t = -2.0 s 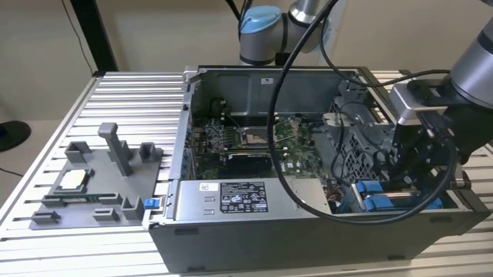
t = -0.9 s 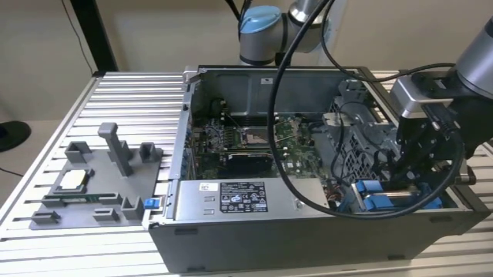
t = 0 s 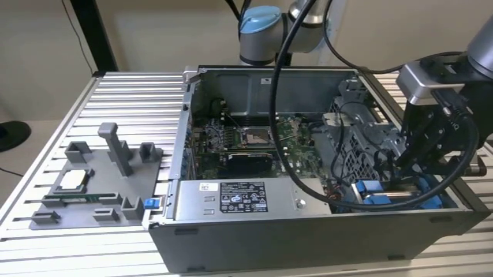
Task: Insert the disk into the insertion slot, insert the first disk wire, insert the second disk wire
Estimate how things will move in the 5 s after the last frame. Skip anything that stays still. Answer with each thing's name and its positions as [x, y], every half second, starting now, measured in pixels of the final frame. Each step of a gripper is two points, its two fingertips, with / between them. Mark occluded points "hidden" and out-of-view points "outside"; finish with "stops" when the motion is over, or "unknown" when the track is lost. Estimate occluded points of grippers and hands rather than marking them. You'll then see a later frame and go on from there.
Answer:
gripper: [404, 168]/[404, 168] [401, 157]/[412, 175] [398, 140]/[426, 188] [402, 139]/[431, 186] [404, 138]/[433, 185] [404, 140]/[432, 187] [411, 167]/[411, 167] [411, 167]/[411, 167] [412, 167]/[412, 167] [412, 167]/[412, 167] [404, 141]/[432, 188]

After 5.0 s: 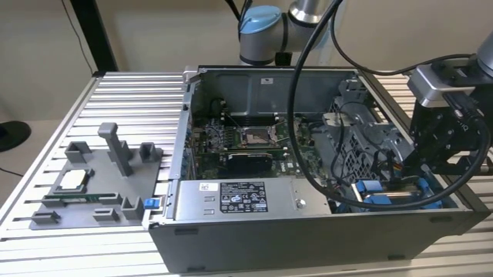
gripper: [404, 141]/[432, 188] [404, 141]/[432, 188] [403, 141]/[431, 188] [405, 152]/[422, 181] [410, 168]/[410, 168] [413, 169]/[413, 169] [415, 173]/[415, 173] [415, 175]/[415, 175] [413, 175]/[413, 175] stops

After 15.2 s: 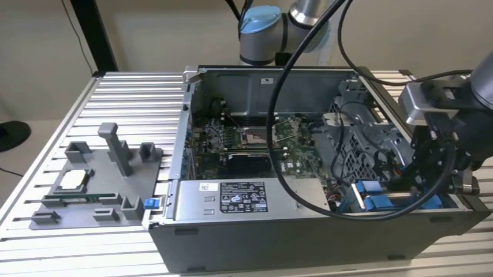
black disk data cable: [380, 160] [380, 160] [380, 160] [380, 160] [381, 159] [383, 154] [386, 153] [388, 153] stops
gripper: [409, 178]/[409, 178] [407, 179]/[407, 179] [405, 181]/[405, 181] [404, 183]/[404, 183] [404, 153]/[419, 202] [408, 146]/[424, 195] [412, 139]/[428, 189] [413, 137]/[429, 187] [412, 135]/[428, 184] stops

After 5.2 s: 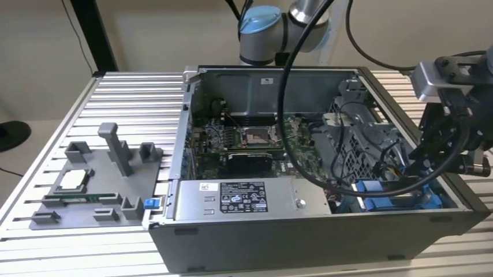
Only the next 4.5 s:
gripper: [414, 135]/[430, 183] [414, 136]/[430, 184] [416, 134]/[432, 182] [416, 135]/[432, 183] [415, 137]/[431, 185] [414, 138]/[430, 186] [415, 138]/[431, 186] [415, 138]/[431, 186] [417, 165]/[417, 165] [415, 138]/[431, 186]

